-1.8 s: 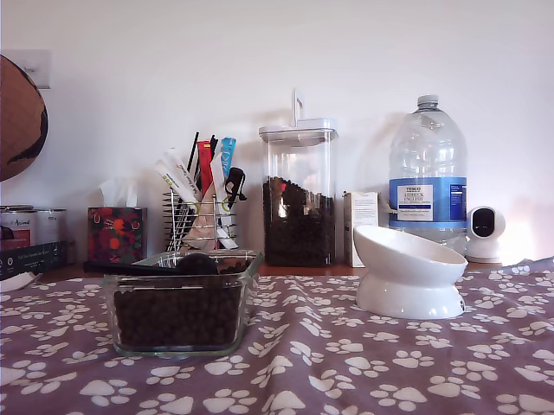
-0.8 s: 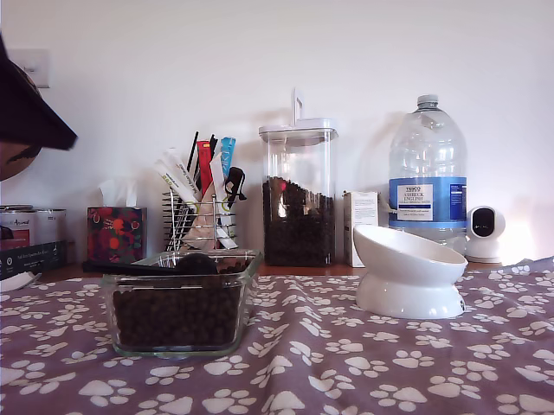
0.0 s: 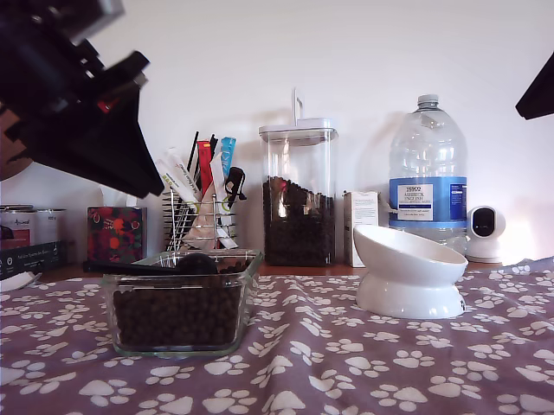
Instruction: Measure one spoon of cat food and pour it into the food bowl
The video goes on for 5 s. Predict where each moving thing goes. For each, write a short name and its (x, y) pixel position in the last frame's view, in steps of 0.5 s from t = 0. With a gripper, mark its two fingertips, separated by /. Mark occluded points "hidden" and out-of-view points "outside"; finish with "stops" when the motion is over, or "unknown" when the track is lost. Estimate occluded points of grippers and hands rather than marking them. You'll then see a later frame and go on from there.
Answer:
black measuring scoop: (163, 268) (163, 268) (163, 268) (163, 268) (166, 267) (170, 265) (172, 264) (168, 265) (184, 223) (201, 182) (195, 160)
left gripper: (158, 193)/(162, 188) (95, 190)/(116, 185) (76, 234)/(106, 231) (81, 261)/(111, 264) (84, 268)/(109, 270) (87, 272)/(104, 272) (88, 276)/(99, 274) (82, 276)/(94, 274) (105, 232)/(116, 227) (128, 187)/(138, 180) (127, 166)/(137, 156)
right gripper: (517, 107)/(524, 118) (514, 122)/(522, 133) (513, 125)/(521, 136) stops

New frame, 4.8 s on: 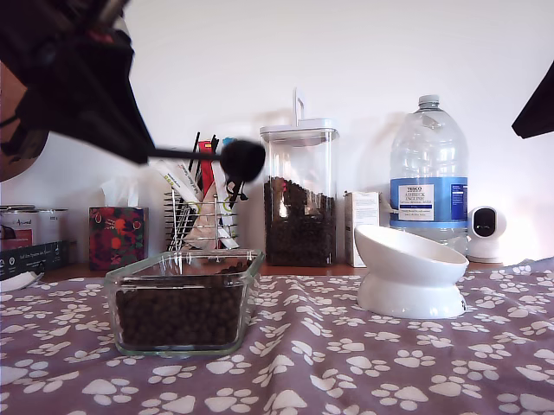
black measuring scoop: (210, 157) (173, 163) (136, 169) (136, 207) (150, 252) (154, 263) (158, 264) (166, 266) stops
left gripper: (141, 161)/(151, 152) (107, 173)/(115, 162) (73, 186)/(78, 172) (79, 225)/(85, 212) (96, 275)/(101, 262) (106, 282)/(112, 270) (112, 278)/(120, 261) (115, 274)/(127, 242) (109, 262)/(123, 226) (105, 211)/(112, 199) (102, 133)/(107, 128)

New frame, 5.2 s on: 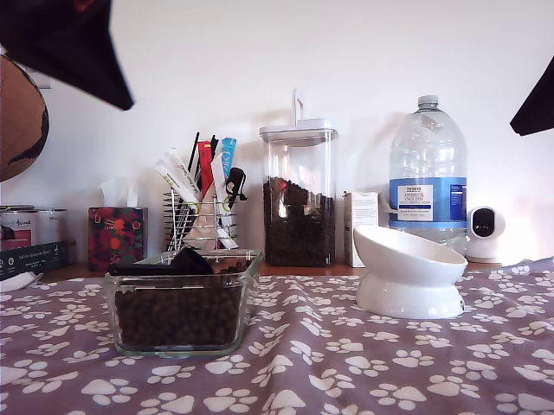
black measuring scoop: (167, 266) (167, 266) (167, 266) (167, 266) (167, 266) (167, 266) (167, 266) (167, 266) (167, 266) (166, 264) (156, 254)
left gripper: (126, 108)/(132, 105) (171, 136)/(175, 131) (172, 183)/(189, 183) (155, 214)/(175, 216) (142, 238)/(165, 243) (138, 267)/(161, 273) (138, 270)/(160, 275) (137, 272)/(157, 277) (135, 272)/(147, 276) (128, 270)/(136, 273) (116, 259)/(122, 262)
right gripper: (511, 124)/(518, 134) (448, 74)/(454, 86) (453, 120)/(461, 131) (452, 122)/(460, 133) stops

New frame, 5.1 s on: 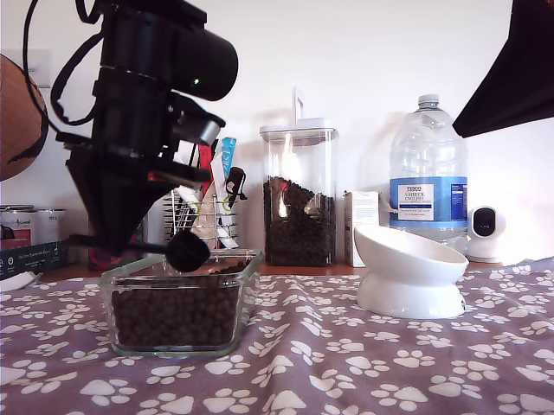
black measuring scoop: (151, 248) (149, 223) (130, 191) (117, 179) (144, 192) (156, 210) (162, 231) (167, 250) (163, 264) (147, 273) (139, 266)
left gripper: (111, 252)/(117, 255) (106, 217)/(108, 221) (85, 175)/(79, 180) (66, 161)/(59, 167) (86, 168)/(78, 175) (93, 185)/(84, 192) (95, 205)/(85, 213) (93, 221)/(83, 229) (90, 237)/(81, 244) (93, 262)/(87, 269) (79, 263)/(75, 268)
right gripper: (453, 125)/(461, 137) (453, 125)/(461, 137) (453, 126)/(462, 137) (452, 125)/(460, 136) (445, 119)/(453, 131) (442, 117)/(450, 129) (441, 116)/(449, 128) (440, 115)/(448, 127) (440, 115)/(448, 127) (436, 113)/(444, 126) (422, 107)/(430, 120)

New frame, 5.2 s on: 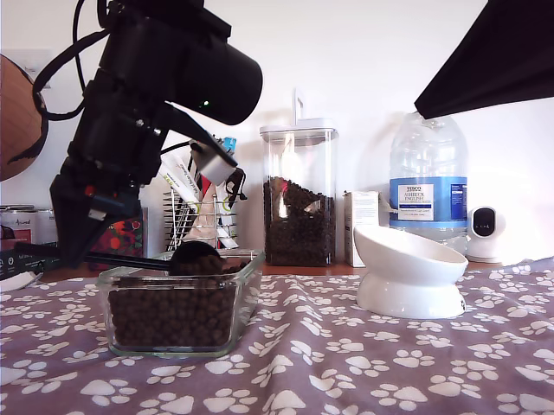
black measuring scoop: (135, 262) (129, 265) (150, 246) (177, 222) (204, 198) (243, 172) (286, 146) (323, 153) (355, 165) (375, 158) (395, 152)
left gripper: (73, 264)/(68, 268) (68, 271)/(71, 274) (95, 255)/(101, 256) (130, 232)/(138, 231) (165, 210)/(176, 207) (210, 185)/(222, 180) (257, 158)/(269, 153) (297, 166)/(308, 161) (331, 179)/(342, 174) (354, 173)/(365, 169) (376, 168)/(388, 163)
right gripper: (415, 104)/(423, 118) (407, 102)/(416, 116) (423, 89)/(431, 103) (444, 73)/(452, 87) (465, 58)/(473, 71) (497, 47)/(505, 61) (531, 37)/(540, 52) (537, 35)/(547, 50) (529, 39)/(540, 54) (490, 63)/(503, 78) (452, 87)/(467, 102)

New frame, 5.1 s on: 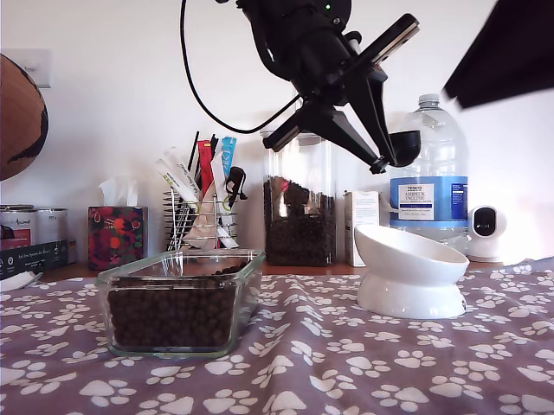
black measuring scoop: (399, 150) (401, 145) (406, 139) (404, 137) (401, 138) (408, 138) (421, 134) (427, 137) (436, 138) (439, 141) (439, 144)
left gripper: (381, 167)/(393, 162) (384, 163)/(396, 158) (388, 158)/(402, 153) (384, 154)/(398, 148) (380, 151)/(393, 145) (387, 152)/(401, 145) (399, 150)/(412, 143) (402, 150)/(415, 144) (410, 152)/(424, 145) (415, 156)/(428, 150) (415, 161)/(429, 155)
right gripper: (444, 92)/(460, 106) (453, 105)/(472, 135) (439, 121)/(457, 157) (416, 137)/(435, 172) (404, 146)/(423, 180) (409, 127)/(428, 158) (408, 110)/(417, 145) (410, 131)/(424, 166) (406, 137)/(413, 165) (406, 138)/(411, 158) (409, 136)/(415, 149)

